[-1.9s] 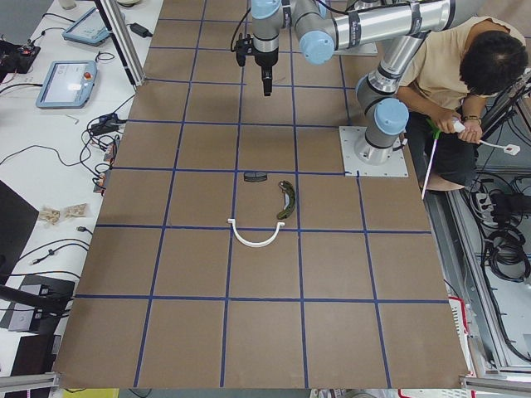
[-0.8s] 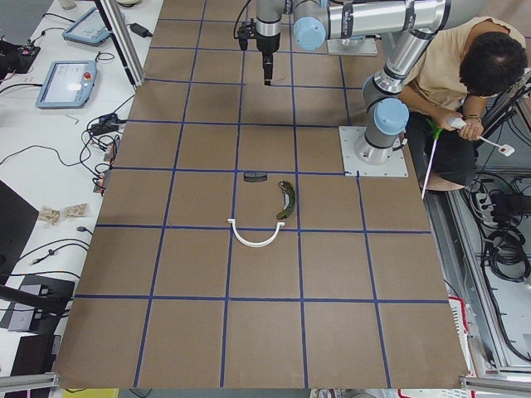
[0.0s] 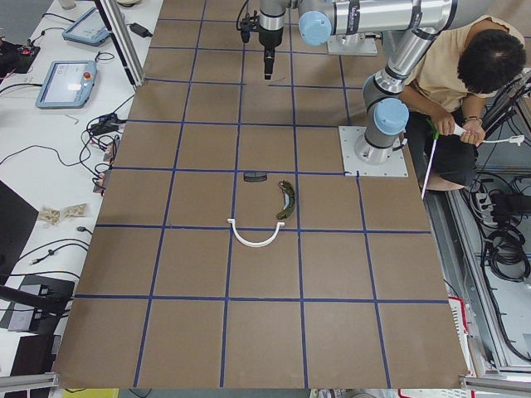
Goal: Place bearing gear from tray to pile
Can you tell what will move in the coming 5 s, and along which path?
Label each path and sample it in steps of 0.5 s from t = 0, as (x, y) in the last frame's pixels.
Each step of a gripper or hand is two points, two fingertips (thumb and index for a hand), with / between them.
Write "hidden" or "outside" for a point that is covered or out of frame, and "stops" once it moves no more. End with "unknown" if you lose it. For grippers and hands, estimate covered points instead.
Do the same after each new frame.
hand on the left: (454, 124)/(451, 133) (455, 123)/(450, 135) (456, 122)/(451, 134) (457, 122)/(453, 133) (461, 119)/(456, 130) (462, 118)/(456, 130) (463, 116)/(456, 130) (463, 115)/(457, 129) (462, 114)/(457, 129) stops
hand on the right: (465, 132)/(461, 139) (462, 134)/(458, 141) (461, 132)/(457, 138) (461, 128)/(456, 135) (463, 127)/(458, 134) (462, 127)/(457, 135) (462, 128)/(456, 135) (462, 129)/(453, 136) (461, 130)/(451, 137) (463, 128)/(455, 134) (466, 122)/(462, 129)

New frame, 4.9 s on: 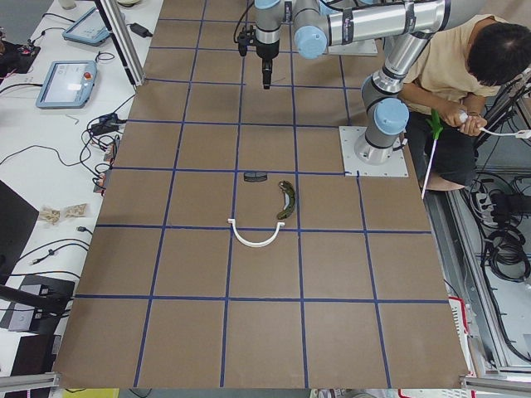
hand on the left: (466, 112)/(460, 125) (462, 117)/(458, 130) (457, 122)/(455, 135) (452, 127)/(452, 139) (450, 129)/(451, 140) (448, 131)/(449, 141) (446, 133)/(447, 142) (449, 132)/(448, 141) (452, 131)/(449, 140) stops
hand on the right: (465, 123)/(461, 130) (466, 119)/(462, 126) (466, 114)/(464, 122) (466, 110)/(465, 119) (470, 109)/(467, 118) (473, 108)/(469, 117) (476, 107)/(471, 116) (472, 110)/(468, 119) (468, 114)/(464, 121) (465, 116)/(462, 122) (463, 117)/(459, 122)
robot's left gripper: (266, 89)/(267, 72) (266, 98)/(264, 80) (267, 100)/(265, 82) (267, 89)/(265, 72) (268, 78)/(268, 61) (269, 77)/(269, 61) (269, 79)/(269, 63) (269, 83)/(269, 67) (268, 86)/(269, 69) stops
robot's right gripper: outside outside outside outside outside outside outside outside (252, 23)/(253, 20) (265, 62)/(266, 59) (267, 83)/(268, 80)

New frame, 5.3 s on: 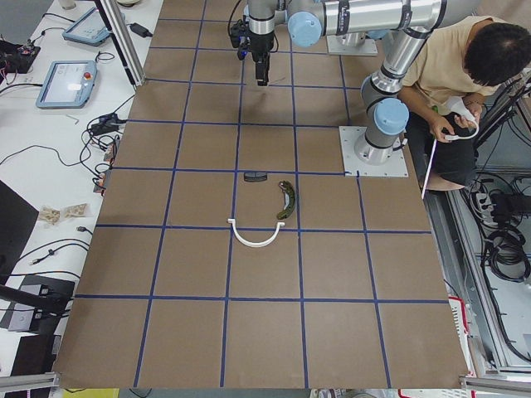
small black bearing gear: hidden hidden (264, 92) (265, 93) (265, 93) (265, 93) (265, 93) (265, 93) (263, 94) (250, 107) (236, 120)
hand on the left: (453, 132)/(447, 141) (450, 134)/(446, 143) (444, 138)/(442, 146) (437, 139)/(437, 147) (440, 133)/(438, 141) (443, 126)/(439, 135) outside outside outside outside outside
hand on the right: (461, 118)/(458, 123) (463, 121)/(460, 127) (461, 127)/(458, 133) (454, 135)/(450, 140) (453, 133)/(449, 141) (451, 131)/(447, 142) (452, 130)/(447, 142) (456, 135)/(452, 146) (470, 156)/(470, 170) outside outside
robot's left gripper: (261, 86)/(263, 70) (260, 86)/(263, 70) (260, 84)/(262, 67) (261, 81)/(262, 65) (257, 84)/(260, 68) (257, 89)/(262, 75) (260, 96)/(266, 84) (261, 98)/(265, 87) (265, 96)/(266, 94) (253, 94)/(254, 92) (237, 119)/(238, 116)
robot's right gripper: (265, 86)/(267, 83) (251, 58)/(255, 49) (244, 14)/(245, 3) outside outside outside outside outside outside outside outside

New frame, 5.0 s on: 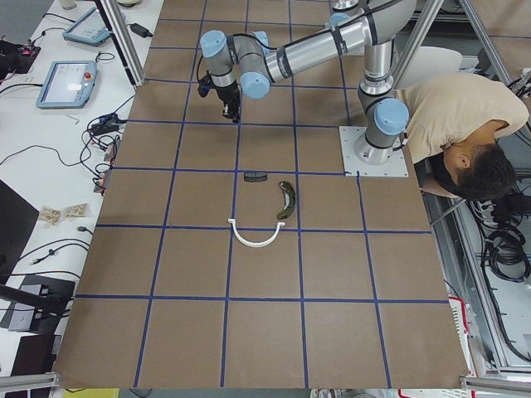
small black bearing gear: (236, 120) (242, 154) (250, 174) (257, 193) (265, 196) (269, 197) stops
small black bearing gear: hidden hidden hidden (256, 63) (261, 82) (261, 92) hidden hidden (261, 92) stops
robot's left gripper: (236, 121)/(237, 119) (248, 166)/(249, 163) (254, 189)/(255, 186) (258, 195)/(259, 192) (258, 199)/(262, 184) (244, 189)/(251, 170) (233, 157)/(238, 139) (234, 115)/(237, 98) (244, 93)/(247, 79) (254, 95)/(257, 82) (258, 98)/(260, 86)
robot's right gripper: outside outside (241, 27)/(241, 24) (257, 65)/(257, 62) (263, 84)/(264, 80) (261, 88)/(262, 83) (248, 64)/(249, 52) (237, 29)/(236, 18) (233, 10)/outside (238, 4)/outside (238, 5)/outside

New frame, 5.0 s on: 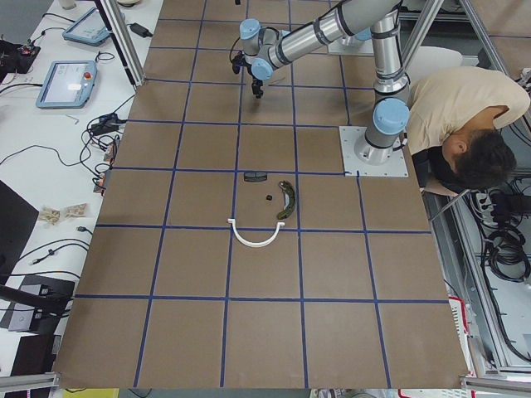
small black bearing gear: (261, 92) (257, 92) (254, 91) (243, 97) (239, 134) (241, 178) (253, 198) (258, 203) (261, 203) stops
hand on the left: outside outside (466, 87)/(478, 94) (478, 54)/(494, 55) (489, 40)/(504, 41) (491, 50)/(503, 54) (446, 128)/(445, 134) outside outside outside outside
hand on the right: outside outside (458, 135)/(451, 145) (457, 133)/(450, 143) (456, 133)/(448, 142) (456, 133)/(448, 143) (454, 135)/(448, 144) (452, 138)/(446, 147) (450, 141)/(443, 150) (449, 145)/(440, 153) (450, 151)/(442, 157)
robot's left gripper: (258, 98)/(260, 86) (260, 99)/(261, 89) (257, 95)/(258, 92) (244, 97)/(245, 94) (231, 135)/(232, 131) (245, 179)/(246, 173) (259, 199)/(261, 193) (261, 203)/(262, 197) (264, 202)/(265, 196) (262, 205)/(266, 190) (251, 198)/(257, 176)

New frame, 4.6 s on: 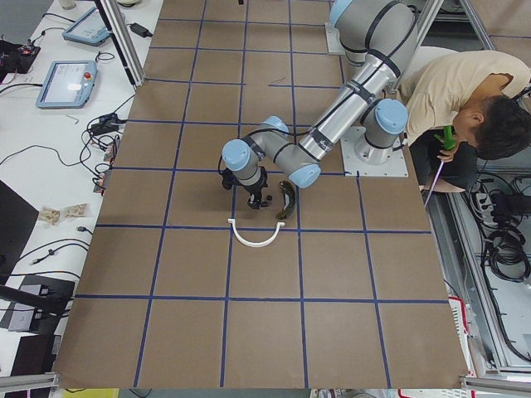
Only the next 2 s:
hand on the right: (448, 146)/(440, 154) (450, 152)/(443, 158) (453, 158)/(446, 163) (453, 155)/(446, 162) (453, 151)/(446, 160)
robot's left gripper: (262, 205)/(265, 188) (246, 190)/(253, 169) (239, 146)/(247, 128) (252, 99)/(258, 82) (266, 79)/(271, 63)

